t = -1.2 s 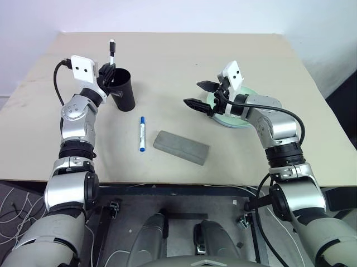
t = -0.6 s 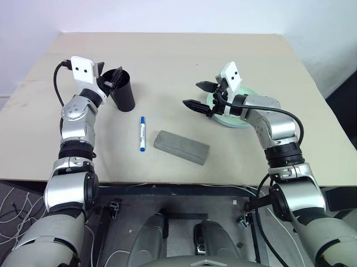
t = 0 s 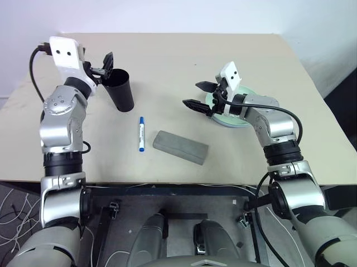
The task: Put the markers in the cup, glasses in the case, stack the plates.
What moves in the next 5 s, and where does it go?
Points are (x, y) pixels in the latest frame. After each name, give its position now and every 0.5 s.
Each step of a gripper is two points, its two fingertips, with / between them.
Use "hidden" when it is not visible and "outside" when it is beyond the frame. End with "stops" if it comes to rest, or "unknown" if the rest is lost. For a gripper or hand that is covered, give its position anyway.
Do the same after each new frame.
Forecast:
blue-capped white marker: (143, 133) (143, 133) (143, 133) (143, 133) hidden hidden (107, 29) (101, 38) (114, 51) (123, 83) hidden
left gripper: (84, 48)/(112, 52) (113, 103)/(138, 105) (129, 133)/(151, 134) (130, 134)/(147, 134) (127, 126)/(132, 126) (123, 74)/(128, 74) (103, 29)/(110, 30) (97, 36)/(104, 37) (112, 50)/(118, 50) (107, 49)/(123, 52) (101, 47)/(131, 54)
right gripper: (195, 85)/(182, 101) (197, 77)/(185, 95) (201, 80)/(188, 97) (204, 81)/(191, 98) (205, 80)/(191, 97) (205, 81)/(192, 98) stops

